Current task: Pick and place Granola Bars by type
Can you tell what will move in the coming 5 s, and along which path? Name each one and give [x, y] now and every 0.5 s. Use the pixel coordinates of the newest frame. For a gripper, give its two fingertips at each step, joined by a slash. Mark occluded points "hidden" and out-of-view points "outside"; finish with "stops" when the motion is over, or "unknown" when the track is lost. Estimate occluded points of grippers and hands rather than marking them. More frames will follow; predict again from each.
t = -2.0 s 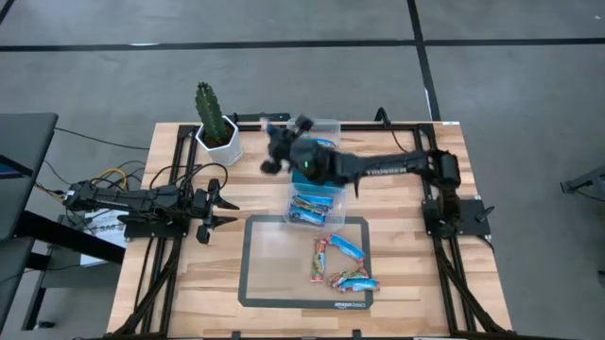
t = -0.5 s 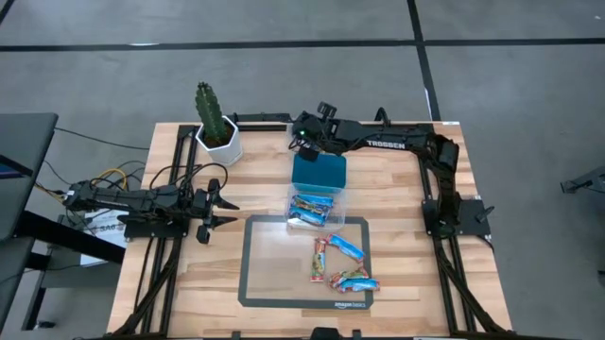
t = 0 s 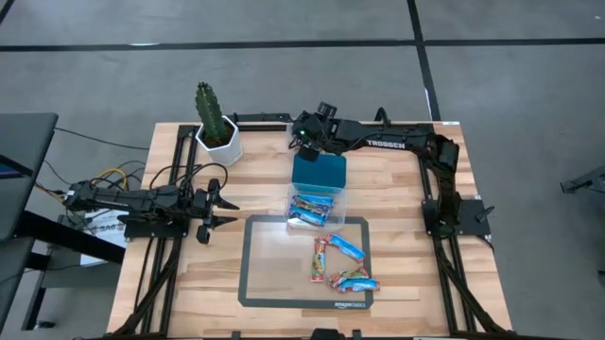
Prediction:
blue granola bar: [358, 284] [358, 284] [358, 284] hidden hidden [358, 284] [358, 284] hidden hidden [288, 234] [275, 194]
robot's right gripper: [308, 130]/[312, 121] [316, 165]/[319, 155] [344, 242]/[347, 232] [360, 294]/[361, 283] [356, 296]/[357, 284] [353, 295]/[354, 285] [352, 291]/[353, 286] [348, 290]/[348, 288] [323, 283]/[323, 282] [268, 247]/[268, 247] [263, 176]/[263, 176]

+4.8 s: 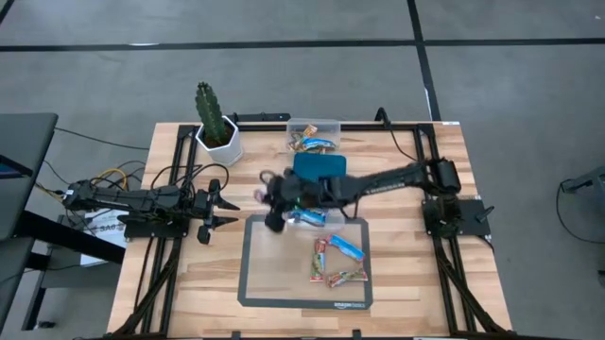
blue granola bar: [275, 194] hidden hidden [312, 174] stops
robot's right gripper: [260, 200]/[260, 200] [281, 154]/[281, 154] [309, 153]/[310, 153] [313, 163]/[313, 163] [314, 170]/[316, 165] [337, 205]/[337, 197] [350, 243]/[353, 232] [345, 254]/[351, 242] [344, 253]/[349, 244] [345, 251]/[346, 249] [313, 265]/[313, 263]

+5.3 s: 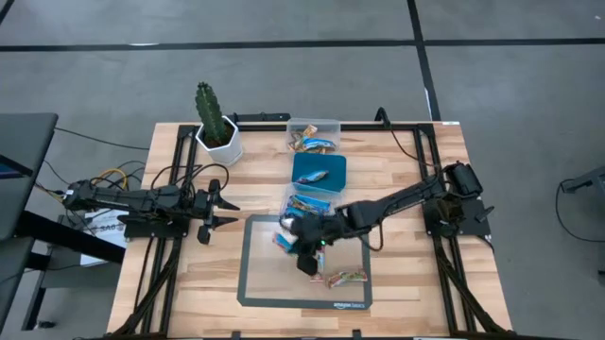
blue granola bar: [290, 247] [302, 186] [309, 155] [310, 168] [310, 170] stops
green and red granola bar: [347, 277] [347, 277] [347, 277] [347, 277] [347, 277] [347, 277] hidden hidden hidden hidden [288, 267]
robot's right gripper: [288, 252]/[288, 250] [283, 179]/[284, 178] [313, 162]/[313, 161] [316, 165]/[318, 162] [324, 180]/[329, 169] [360, 239]/[363, 227] [356, 283]/[355, 269] [347, 289]/[346, 274] [345, 283]/[344, 274] [342, 278]/[342, 278] [301, 283]/[301, 283]

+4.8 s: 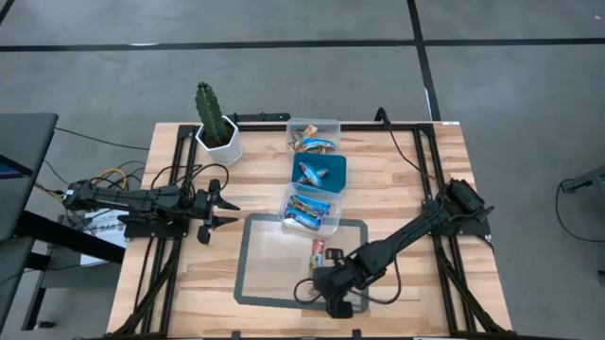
green and red granola bar: hidden [292, 230] [299, 157] hidden hidden hidden [325, 166] stops
robot's right gripper: [324, 289]/[324, 288] [263, 229]/[263, 229] [290, 158]/[290, 158] [315, 156]/[315, 155] [321, 162]/[324, 157] [318, 188]/[323, 176] [333, 254]/[330, 239] [329, 243]/[317, 238] [327, 254]/[314, 252] [324, 259]/[311, 257] [320, 258]/[314, 257]

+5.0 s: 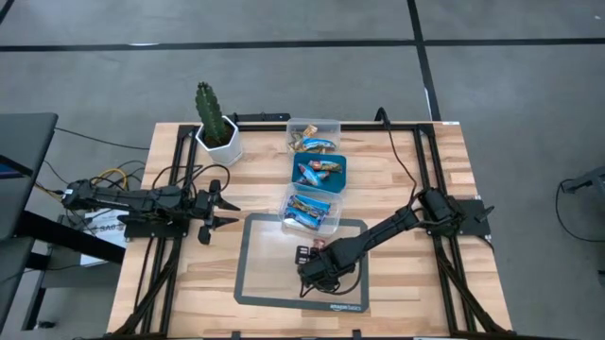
green and red granola bar: [316, 261] [306, 262] hidden hidden hidden hidden hidden hidden hidden [323, 178] [323, 178]
robot's right gripper: [320, 258]/[314, 257] [305, 261]/[303, 260] [263, 224]/[263, 223] [282, 154]/[282, 153] [306, 158]/[307, 157] [316, 164]/[317, 163] [319, 167]/[321, 158] [319, 171]/[322, 156] [316, 175]/[319, 160] [335, 206]/[337, 190] [354, 230]/[352, 215]

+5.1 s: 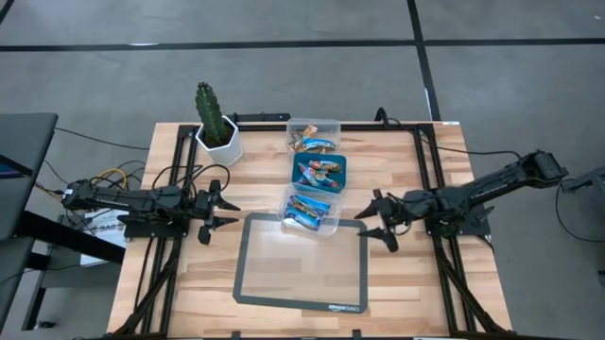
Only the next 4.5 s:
robot's right gripper: [356, 233]/[353, 218] [366, 237]/[361, 223] [371, 233]/[367, 219] [370, 219]/[370, 205] stops

